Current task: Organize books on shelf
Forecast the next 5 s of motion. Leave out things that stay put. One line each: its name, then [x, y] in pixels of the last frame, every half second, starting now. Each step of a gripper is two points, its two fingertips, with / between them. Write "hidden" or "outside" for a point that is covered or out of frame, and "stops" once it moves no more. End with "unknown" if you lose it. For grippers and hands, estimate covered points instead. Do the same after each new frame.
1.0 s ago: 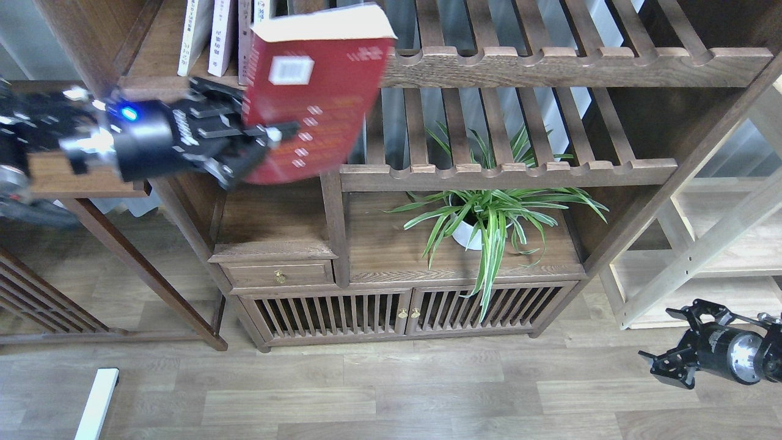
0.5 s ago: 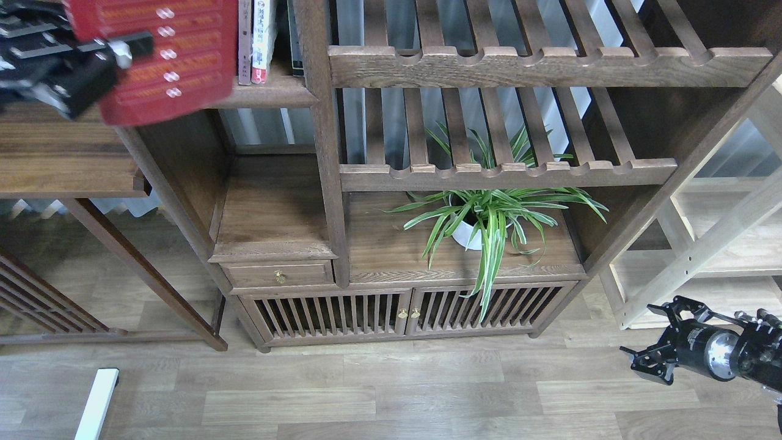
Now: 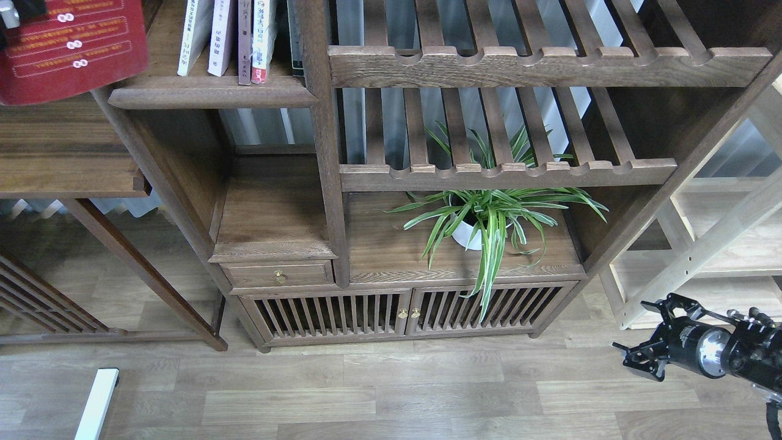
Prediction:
red book: [66, 27] [47, 17] [104, 9] [118, 4] [122, 4] [135, 8] [146, 19] [150, 30] [155, 32] stops
robot's left gripper: outside outside outside outside outside outside outside outside/[156, 5] outside/[176, 13] outside/[169, 29] outside/[149, 51]

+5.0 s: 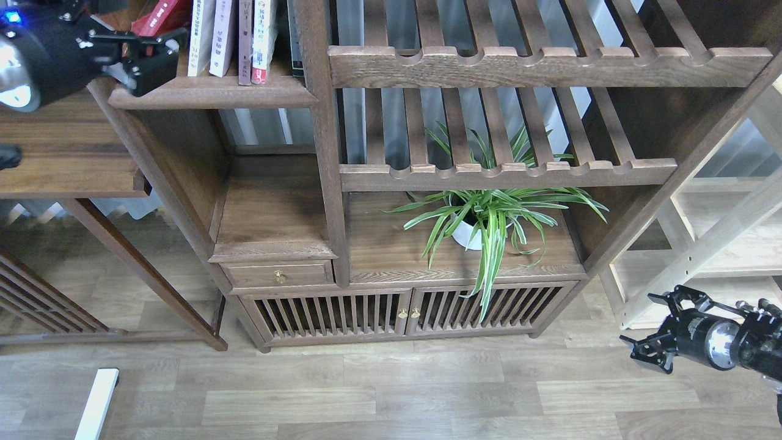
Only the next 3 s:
robot's left gripper: [156, 4]/[147, 60] [112, 172]/[98, 220] [114, 308]/[100, 358] [159, 437]/outside outside outside outside
robot's right gripper: [632, 290]/[664, 315] [635, 300]/[668, 325] [649, 329]/[684, 355] [646, 380]/[684, 408] [633, 421]/outside [591, 428]/outside outside

